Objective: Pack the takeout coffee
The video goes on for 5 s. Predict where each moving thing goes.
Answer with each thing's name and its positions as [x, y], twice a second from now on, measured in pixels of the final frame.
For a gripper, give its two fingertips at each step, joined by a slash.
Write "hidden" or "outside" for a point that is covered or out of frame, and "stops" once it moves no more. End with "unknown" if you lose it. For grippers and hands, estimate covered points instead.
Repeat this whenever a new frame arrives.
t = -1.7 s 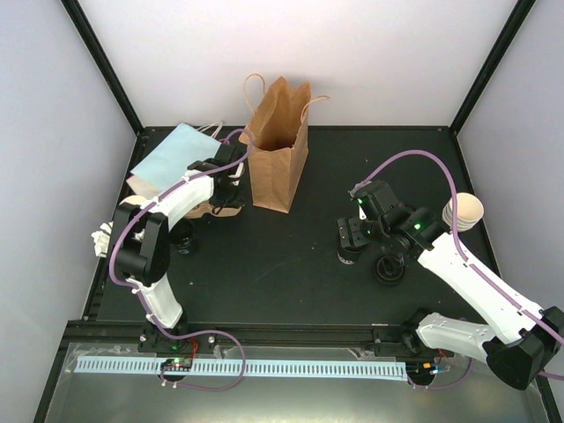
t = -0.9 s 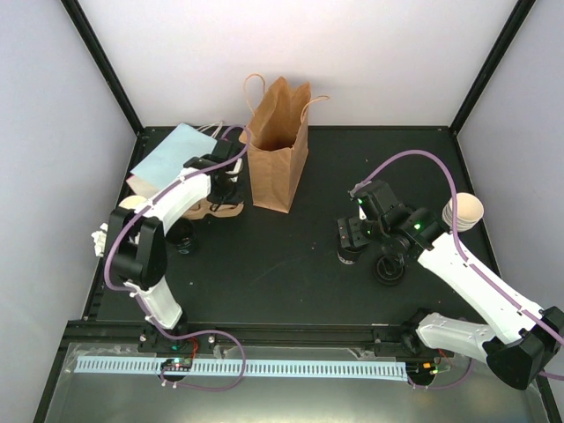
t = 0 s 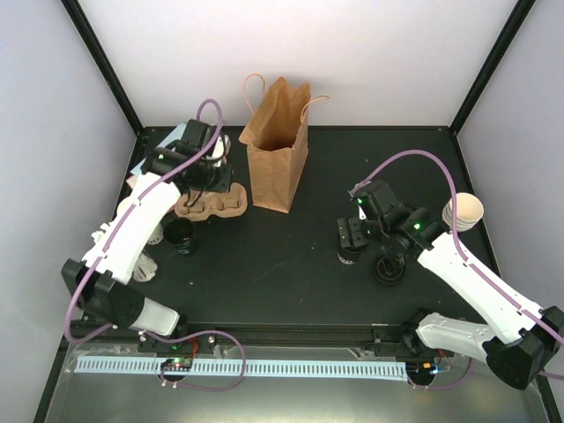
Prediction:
cardboard cup carrier: [211, 201] [251, 237] [300, 264] [300, 264] [300, 264] [300, 264] [300, 264] [298, 261] [296, 258] stops
left gripper: [228, 189]/[222, 189] [269, 243]/[264, 242] [308, 263]/[301, 262] [256, 232]/[243, 232] [247, 234]/[235, 235] [250, 237]/[237, 238] [250, 239]/[237, 239] [247, 238]/[234, 239] [244, 237]/[231, 238] stops
right gripper: [339, 225]/[344, 249] [337, 225]/[342, 249] [340, 227]/[344, 251] [312, 236]/[313, 259] [288, 246]/[287, 266] [285, 249]/[282, 268] [286, 251]/[283, 269] [285, 251]/[283, 266] [280, 249]/[279, 262] [283, 252]/[282, 263] [286, 253]/[285, 263]

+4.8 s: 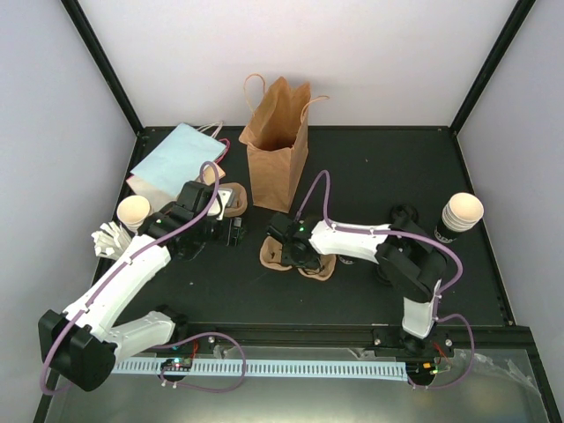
brown paper bag: [278, 147] [278, 147] [278, 147] [278, 147] [278, 147] [278, 147] [280, 150] [290, 165] [288, 176] [291, 158] [295, 174]
cardboard cup carrier: [298, 257] [294, 250] [290, 240] [298, 222] [324, 200] [349, 188] [357, 184] [364, 170] [360, 163] [352, 158] [339, 183]
left gripper: [242, 237]/[229, 238] [237, 231]/[224, 232] [232, 219]/[218, 220] [233, 189]/[218, 192] [256, 138]/[243, 143] [262, 123]/[252, 127] [261, 131]/[255, 134] [264, 154]/[260, 157] [267, 168]/[262, 171] [267, 156]/[263, 159] [273, 174]/[269, 177]
right gripper: [285, 254]/[284, 264] [285, 248]/[285, 257] [282, 237]/[284, 244] [289, 220]/[292, 226] [316, 199]/[319, 205] [341, 186]/[343, 192] [349, 181]/[352, 187] [355, 166]/[358, 173] [349, 160]/[351, 166] [340, 156]/[342, 162] [329, 182]/[331, 188]

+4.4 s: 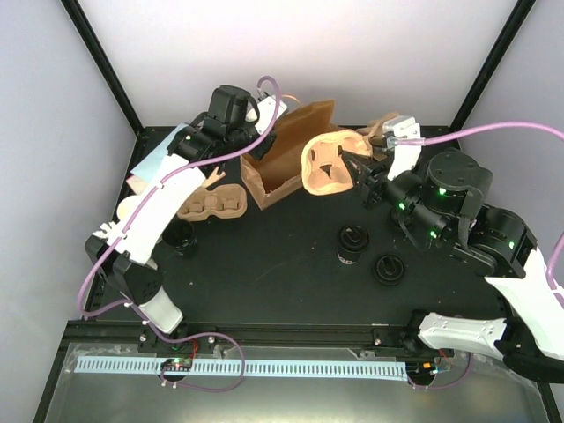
brown paper bag: [291, 156] [295, 172] [298, 186] [300, 189] [301, 187] [303, 186] [305, 185] [306, 187] [308, 194] stops
cardboard cup carrier: [353, 154] [341, 180] [326, 203] [303, 212] [309, 211] [315, 202] [321, 192] stops
left gripper: [266, 153]/[262, 157] [272, 171]/[268, 175] [278, 187]/[273, 190] [279, 186]/[274, 189] [281, 185]/[276, 189] [282, 185]/[277, 189] [283, 185]/[278, 189] [284, 185]/[280, 189] stops
right gripper: [341, 152]/[344, 159] [331, 179]/[333, 184] [318, 203]/[320, 208] [295, 211]/[297, 217] [303, 211]/[305, 216] [309, 202]/[311, 208] [315, 192]/[317, 197] [316, 191]/[317, 196] [317, 193]/[319, 199] [321, 193]/[322, 198] [323, 193]/[325, 198]

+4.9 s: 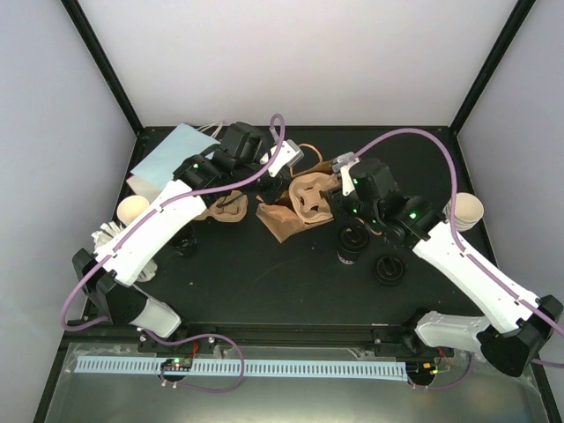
brown paper bag: [308, 197] [310, 201] [312, 204] [312, 206] [311, 208] [310, 208] [311, 204] [308, 206] [309, 209] [316, 212] [319, 219]
cardboard cup carrier: [325, 191] [322, 197] [320, 203] [317, 206] [314, 208] [312, 209] [306, 209] [303, 211] [304, 213] [309, 220] [312, 219]
left gripper: [287, 186]/[283, 189] [291, 184]/[287, 187] [294, 182]/[292, 185] [297, 182]/[295, 185] [300, 182]/[297, 185] [302, 183]/[299, 185] [295, 183]/[293, 187] [294, 185]/[292, 188] [296, 188]/[293, 191] [302, 195]/[299, 198] [305, 196]/[302, 199]
right gripper: [323, 192]/[325, 197] [319, 197]/[321, 203] [314, 202]/[316, 209] [311, 206]/[313, 212] [308, 208]/[310, 214] [305, 210]/[308, 216] [301, 210]/[303, 216] [298, 211]/[300, 217] [298, 213]/[300, 219] [303, 219]/[306, 225] [305, 218]/[308, 224]

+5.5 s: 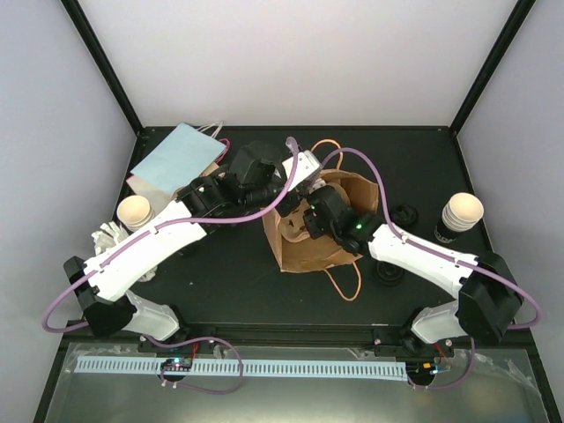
brown paper bag: [320, 220] [316, 220] [316, 218] [314, 217] [311, 210] [308, 203] [302, 207] [299, 208] [297, 207] [294, 213] [290, 216]
cardboard cup carrier: [314, 213] [308, 211] [308, 210] [305, 210] [301, 207] [298, 213] [296, 220] hidden hidden hidden hidden
left gripper: [304, 194]/[301, 197] [303, 190]/[301, 194] [303, 187]/[300, 190] [301, 187]/[298, 190] [293, 179]/[290, 183] [279, 165]/[277, 168] [268, 171]/[266, 174] [265, 173]/[264, 177] stops
right gripper: [305, 214]/[308, 220] [299, 212]/[301, 219] [298, 212]/[301, 219] [294, 213]/[297, 219] [291, 209]/[294, 216] [292, 216]/[295, 222] [292, 227]/[296, 233] [289, 226]/[294, 232] [287, 225]/[294, 234] [280, 221]/[290, 235] [278, 206]/[290, 224]

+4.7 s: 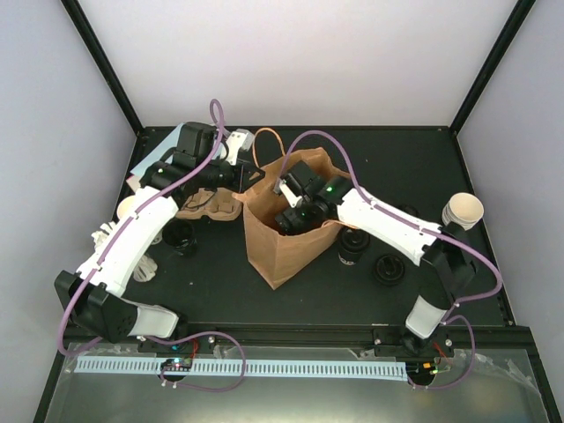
brown paper bag: [293, 216] [286, 213] [280, 210] [279, 211] stops
black lidded coffee cup: [352, 244] [352, 244] [352, 244] [352, 244] [352, 244] [352, 244] [352, 244] [352, 244] [352, 244] [355, 237] [360, 226]
left gripper: [264, 173]/[263, 176] [262, 171]/[261, 174] [261, 172]/[259, 176] [263, 181]/[261, 185] [263, 188]/[262, 192] stops
right gripper: [277, 219]/[287, 235] [289, 193]/[300, 214] [317, 186]/[326, 212] [342, 215]/[347, 240] [343, 232]/[346, 258] [341, 236]/[344, 260] [340, 235]/[344, 258] [340, 235]/[344, 256] [340, 235]/[344, 255] [343, 227]/[347, 248] [348, 214]/[352, 238]

